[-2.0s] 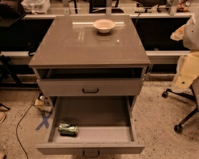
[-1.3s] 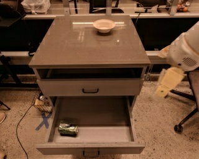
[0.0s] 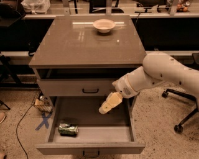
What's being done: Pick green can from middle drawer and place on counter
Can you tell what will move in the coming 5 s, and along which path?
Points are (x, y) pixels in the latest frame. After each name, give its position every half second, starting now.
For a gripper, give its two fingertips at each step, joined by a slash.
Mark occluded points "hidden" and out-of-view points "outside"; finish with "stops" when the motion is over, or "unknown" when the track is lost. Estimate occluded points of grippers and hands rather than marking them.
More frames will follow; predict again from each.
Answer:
green can: (68, 129) (68, 129) (68, 129) (68, 129) (68, 129) (68, 129) (68, 129) (68, 129) (69, 129) (70, 128) (72, 127)
robot gripper with yellow fingers: (101, 112)/(113, 84) (95, 130)/(107, 105) (88, 148)/(101, 127) (88, 146)/(101, 126) (84, 142)/(96, 124) (78, 137)/(88, 121) (72, 135)/(80, 120) (66, 134)/(75, 120) (66, 133)/(73, 120) (67, 132)/(73, 121) (69, 131)/(73, 122)

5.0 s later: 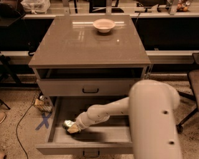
green can: (72, 127) (73, 128) (74, 129) (75, 119) (76, 98) (76, 90) (74, 65) (73, 43) (71, 31) (68, 29) (65, 36)
robot gripper with yellow fingers: (69, 131)/(73, 122) (70, 133)/(74, 121) (72, 135)/(76, 120) (72, 126)/(76, 110) (73, 108)/(76, 89) (73, 99)/(76, 80) (72, 74)/(75, 55) (71, 51)/(75, 33) (68, 38)/(73, 23) (65, 36)/(70, 22) (63, 42)/(70, 26)

